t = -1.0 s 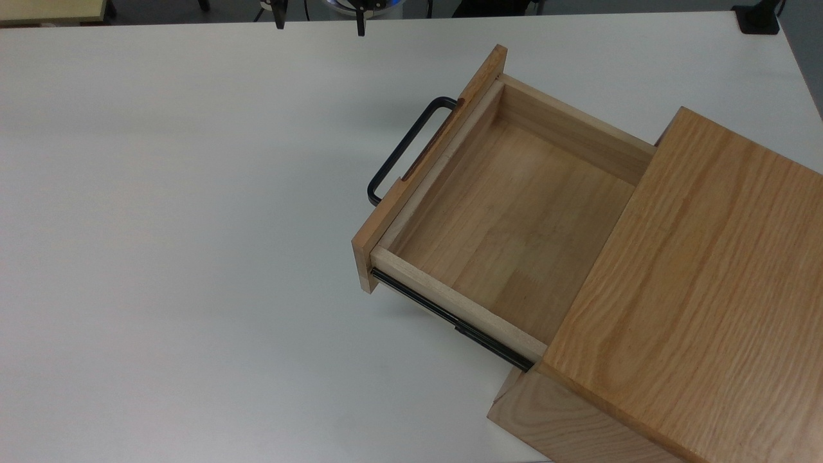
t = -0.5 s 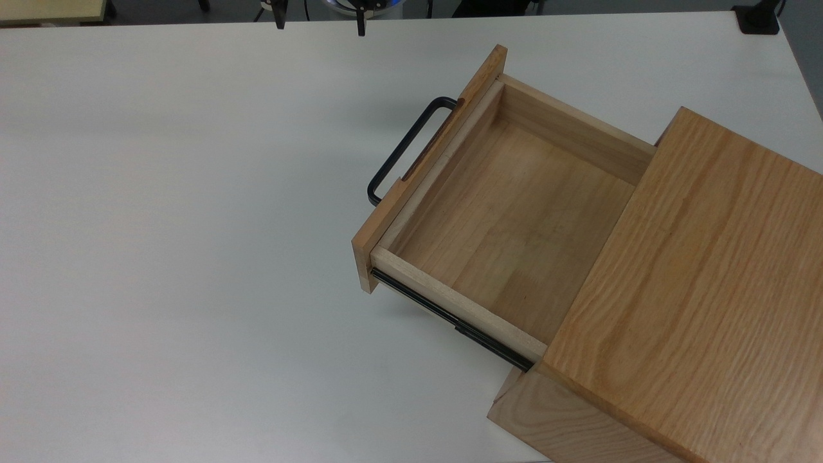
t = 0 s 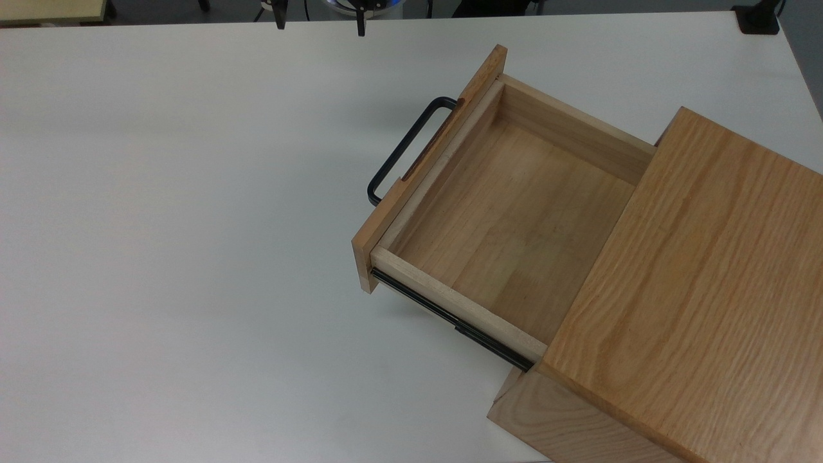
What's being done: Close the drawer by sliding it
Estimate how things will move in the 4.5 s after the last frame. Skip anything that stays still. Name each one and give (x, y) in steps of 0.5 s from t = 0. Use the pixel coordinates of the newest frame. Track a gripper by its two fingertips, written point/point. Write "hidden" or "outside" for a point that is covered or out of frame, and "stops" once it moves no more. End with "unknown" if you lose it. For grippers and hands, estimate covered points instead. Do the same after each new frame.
wooden drawer with black handle: (512, 213) (512, 213) (512, 213) (523, 219) (585, 252) (655, 292) (683, 308) stops
gripper: (288, 28)/(360, 34) (317, 39)/(333, 40) (329, 95)/(331, 95) (367, 162)/(370, 162) (449, 192)/(449, 192) (527, 223)/(527, 223) (558, 242)/(558, 242) (557, 247)/(558, 247) (539, 244)/(540, 244) (391, 146)/(392, 146)

